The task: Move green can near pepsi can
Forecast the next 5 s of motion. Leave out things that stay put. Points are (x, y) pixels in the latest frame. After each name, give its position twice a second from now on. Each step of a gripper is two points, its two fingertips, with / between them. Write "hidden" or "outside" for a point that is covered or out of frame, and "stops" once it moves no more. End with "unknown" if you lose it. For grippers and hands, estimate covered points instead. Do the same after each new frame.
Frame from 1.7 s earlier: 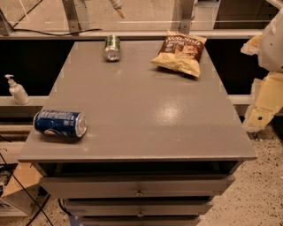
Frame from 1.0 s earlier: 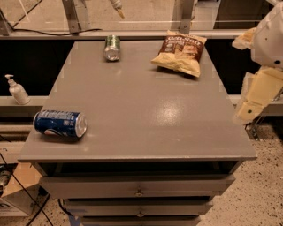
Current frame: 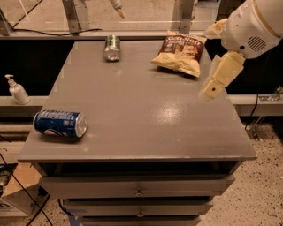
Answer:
robot gripper: (203, 97)/(205, 33) (181, 82)/(193, 23) (160, 67)/(181, 12) (145, 57)/(172, 6) (135, 55)/(162, 8) (117, 53)/(147, 12) (107, 51)/(137, 15) (101, 50)/(131, 17) (90, 50)/(120, 23) (84, 51)/(114, 28) (83, 52)/(112, 34)

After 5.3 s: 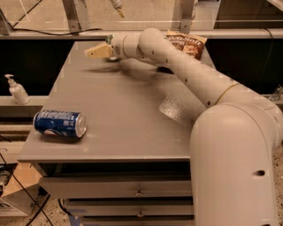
green can: (112, 48) (110, 48) (106, 49) (102, 42) (95, 26) (88, 20) (84, 21) (81, 42) (77, 62) (74, 81) (72, 96)
robot gripper: (85, 53)/(111, 37) (87, 55)/(112, 40) (92, 53)/(111, 42) (92, 45)/(106, 35) (88, 34)/(101, 20) (85, 29)/(95, 11) (81, 30)/(91, 12) (80, 50)/(86, 31) (78, 69)/(82, 50) (77, 87)/(79, 68) (74, 102)/(76, 84)

